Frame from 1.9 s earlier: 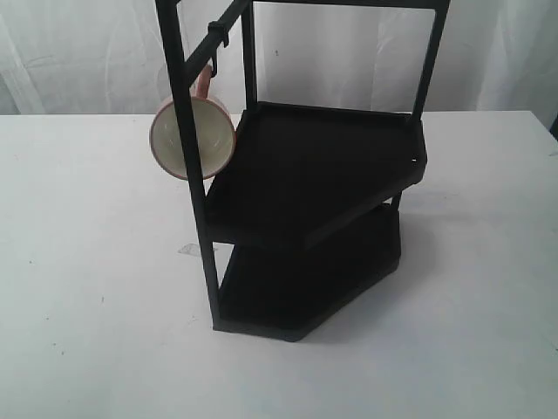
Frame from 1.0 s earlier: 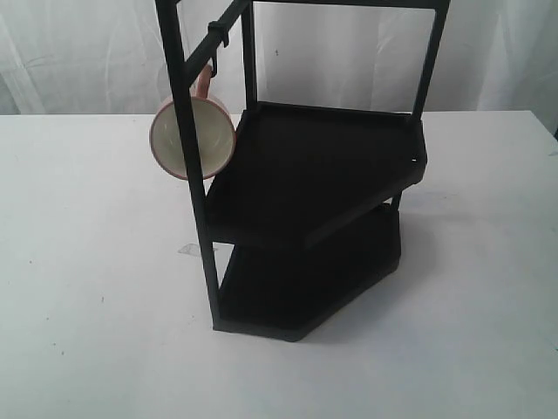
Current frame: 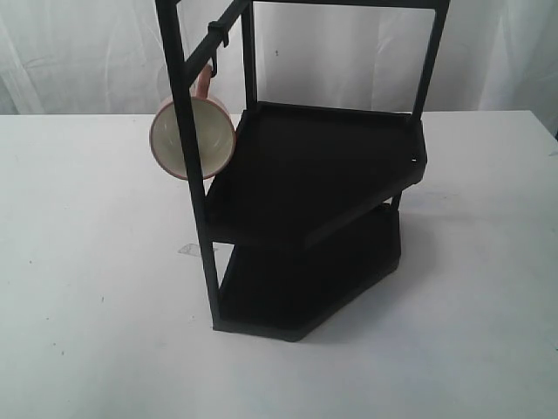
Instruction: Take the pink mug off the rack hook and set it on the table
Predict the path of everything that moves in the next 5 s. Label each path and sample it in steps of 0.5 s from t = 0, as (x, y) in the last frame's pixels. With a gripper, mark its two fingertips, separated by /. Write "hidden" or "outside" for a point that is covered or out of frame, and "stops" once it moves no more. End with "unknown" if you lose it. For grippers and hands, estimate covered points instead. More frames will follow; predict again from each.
pink mug: (193, 134) (193, 134) (193, 134) (192, 132) (191, 130) (190, 128) (188, 127) (186, 126) (185, 123) (167, 121) (149, 120)
robot's left gripper: outside (53, 295)/(61, 296) (97, 152)/(149, 163) (118, 124)/(173, 134) (124, 118)/(179, 129) (123, 114)/(175, 123) (131, 109)/(183, 114) (142, 114)/(192, 117) (154, 109)/(185, 111) (165, 112)/(178, 114) (157, 96)/(171, 99)

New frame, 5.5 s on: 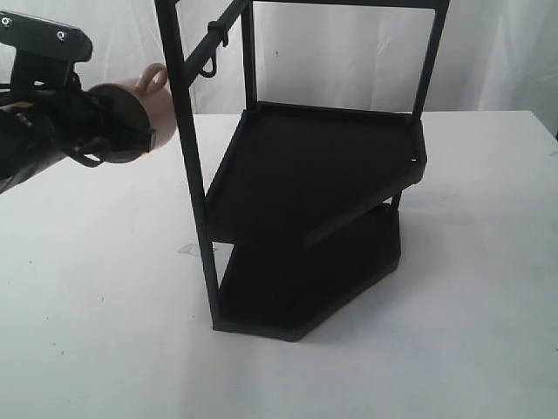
pink mug: (131, 118) (135, 165) (139, 194) (142, 195) (144, 199) (153, 224) (152, 254) (114, 275) (116, 252) (158, 209) (182, 221)
robot's left gripper: (106, 102)/(122, 105) (120, 163)/(133, 172) (123, 169)/(136, 177) (126, 170)/(139, 178) (133, 195)/(145, 201) (145, 193)/(157, 199) (140, 245)/(151, 252) (102, 262)/(114, 270) (84, 218)/(97, 225) (138, 206)/(150, 211) (167, 219)/(178, 224)

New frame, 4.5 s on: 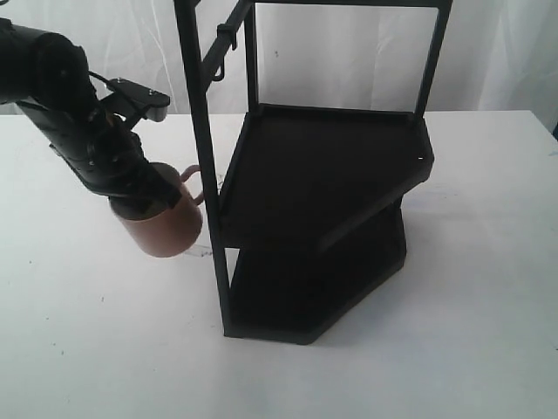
pink mug: (158, 209) (182, 221) (184, 223) (190, 230) (188, 231) stops
robot's left gripper: (138, 206)/(150, 211) (167, 219)/(178, 224) (166, 222)/(177, 226) (174, 233)/(185, 237) (173, 233)/(190, 238) (167, 215)/(203, 226) (163, 210)/(199, 222) (144, 181)/(182, 195) (105, 175)/(134, 189) (81, 181)/(84, 182) (19, 250)/(23, 251)

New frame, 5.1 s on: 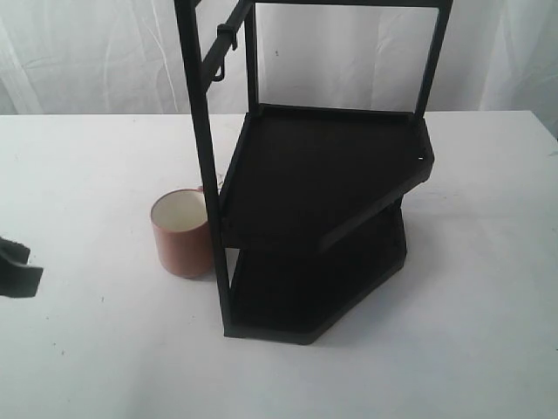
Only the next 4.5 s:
robot's left gripper: (10, 259)/(14, 259) outside outside outside outside stops

